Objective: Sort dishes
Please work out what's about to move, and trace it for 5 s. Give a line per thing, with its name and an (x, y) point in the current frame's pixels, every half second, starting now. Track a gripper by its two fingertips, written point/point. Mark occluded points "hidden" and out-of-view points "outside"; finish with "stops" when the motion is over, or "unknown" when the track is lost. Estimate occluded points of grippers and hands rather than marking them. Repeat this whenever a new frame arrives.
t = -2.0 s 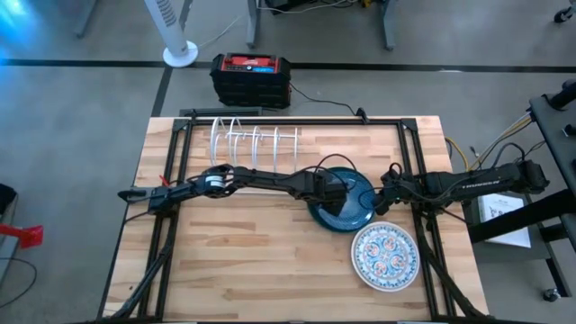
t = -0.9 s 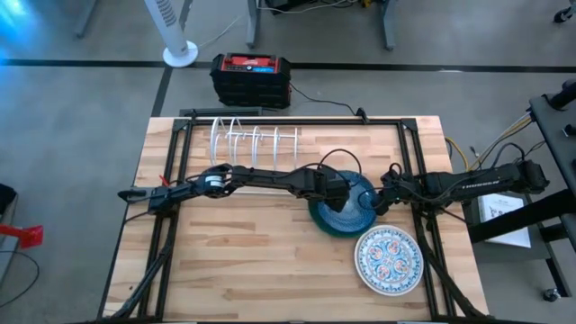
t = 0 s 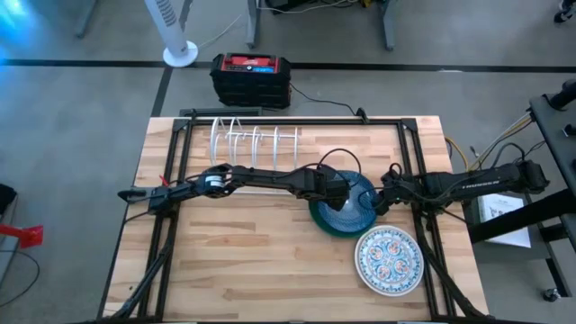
blue textured plate: (347, 202) (346, 204) (344, 205) (344, 205) (344, 205) (344, 205) (345, 205) (348, 210) stops
robot's left gripper: (321, 187)/(326, 191) (321, 186)/(326, 189) (321, 188)/(327, 191) (318, 193)/(325, 197) (312, 190)/(323, 197) (315, 196)/(325, 203) (318, 197)/(327, 204) (325, 193)/(331, 198) (326, 191)/(331, 196) stops

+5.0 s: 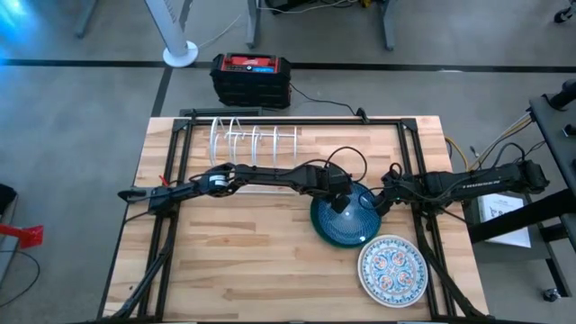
robot's left gripper: (327, 191)/(329, 192) (328, 191)/(329, 192) (329, 192)/(329, 192) (329, 189)/(329, 189) (327, 174)/(327, 174) (329, 196)/(329, 196) (311, 195)/(311, 195) (311, 194)/(311, 194) (312, 208)/(312, 208) (314, 211)/(314, 211) (312, 205)/(313, 207)
robot's right gripper: (376, 197)/(381, 193) (376, 195)/(381, 190) (376, 193)/(381, 189) (374, 185)/(378, 182) (365, 200)/(365, 200) (363, 207)/(363, 207) (360, 204)/(360, 204) (358, 196)/(358, 196) (375, 195)/(375, 195) stops

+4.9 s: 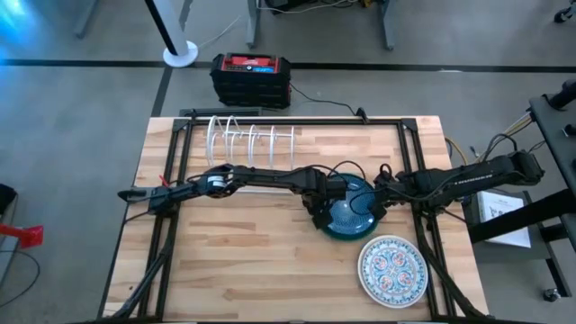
robot's left gripper: (313, 206)/(314, 207) (313, 205)/(317, 213) (315, 200)/(320, 208) (324, 197)/(329, 206) (330, 199)/(334, 207) (326, 196)/(331, 203) (314, 191)/(320, 199) (320, 194)/(325, 202) (323, 196)/(328, 203) (329, 196)/(334, 204) (328, 193)/(331, 199)
robot's right gripper: (377, 197)/(377, 197) (376, 197)/(376, 197) (376, 199)/(376, 199) (370, 203)/(370, 203) (369, 203)/(369, 203) (364, 204)/(364, 204) (363, 204)/(363, 204) (362, 204)/(362, 204) (362, 204)/(362, 204) (358, 203)/(358, 203) (368, 195)/(368, 195)

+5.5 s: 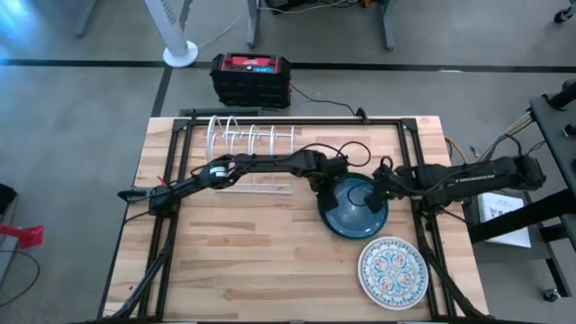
blue textured plate: (355, 206) (353, 205) (351, 204) (349, 203) (348, 202) (344, 199) (344, 199) (342, 199) (343, 200) (341, 210) (341, 215)
dark green plate: (353, 206) (351, 205) (349, 203) (347, 202) (346, 201) (342, 198) (342, 198) (340, 198) (339, 198) (339, 208) (339, 213)
robot's left gripper: (324, 189)/(326, 195) (317, 184)/(318, 190) (319, 188)/(321, 194) (319, 195)/(321, 201) (317, 191)/(319, 197) (314, 182)/(316, 188) (312, 184)/(315, 191) (311, 185)/(317, 195) (316, 187)/(322, 196) (322, 190)/(327, 199) (324, 192)/(329, 200)
robot's right gripper: (373, 191)/(374, 190) (368, 199)/(373, 193) (374, 201)/(382, 193) (370, 201)/(378, 193) (382, 197)/(390, 190) (385, 203)/(386, 202) (378, 206)/(378, 206) stops

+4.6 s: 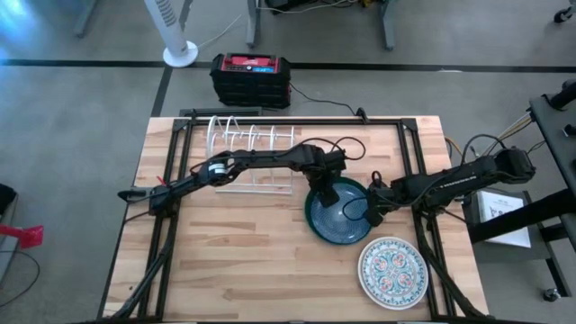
robot's left gripper: (322, 191)/(327, 199) (325, 193)/(329, 200) (324, 192)/(328, 200) (320, 187)/(322, 196) (320, 181)/(322, 191) (320, 180)/(322, 190) (318, 184)/(320, 193) (304, 185)/(307, 195) (311, 192)/(315, 200) (306, 189)/(311, 197) (307, 180)/(312, 189)
robot's right gripper: (375, 207)/(375, 207) (374, 207)/(374, 207) (377, 198)/(377, 198) (363, 197)/(363, 197) (364, 225)/(364, 225) (360, 224)/(360, 224) (360, 209)/(360, 209) (360, 207)/(360, 207) stops

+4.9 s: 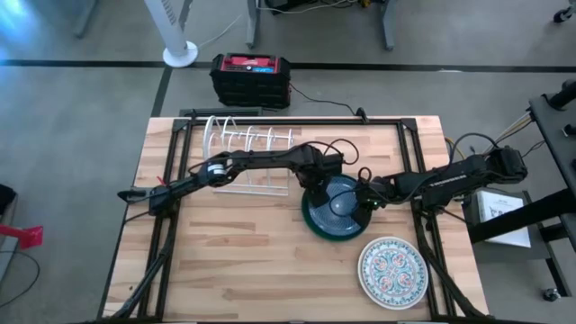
blue textured plate: (337, 206) (337, 206) (337, 206) (337, 206) (337, 206) (346, 210) stops
dark green plate: (336, 208) (335, 208) (335, 207) (335, 207) (335, 207) (343, 210) stops
robot's left gripper: (308, 185)/(313, 194) (307, 177)/(312, 186) (313, 185)/(318, 194) (310, 189)/(316, 196) (312, 193)/(317, 200) (317, 192)/(321, 200) (324, 195)/(328, 202) (325, 193)/(328, 200) (324, 192)/(328, 200) (323, 197)/(326, 204) (323, 198)/(327, 205)
robot's right gripper: (358, 205)/(358, 205) (357, 206)/(357, 206) (357, 206)/(357, 206) (357, 206)/(357, 206) (357, 205)/(357, 205) (354, 202)/(354, 202) (353, 199)/(353, 199) (369, 200)/(369, 200) (371, 211)/(371, 211) stops

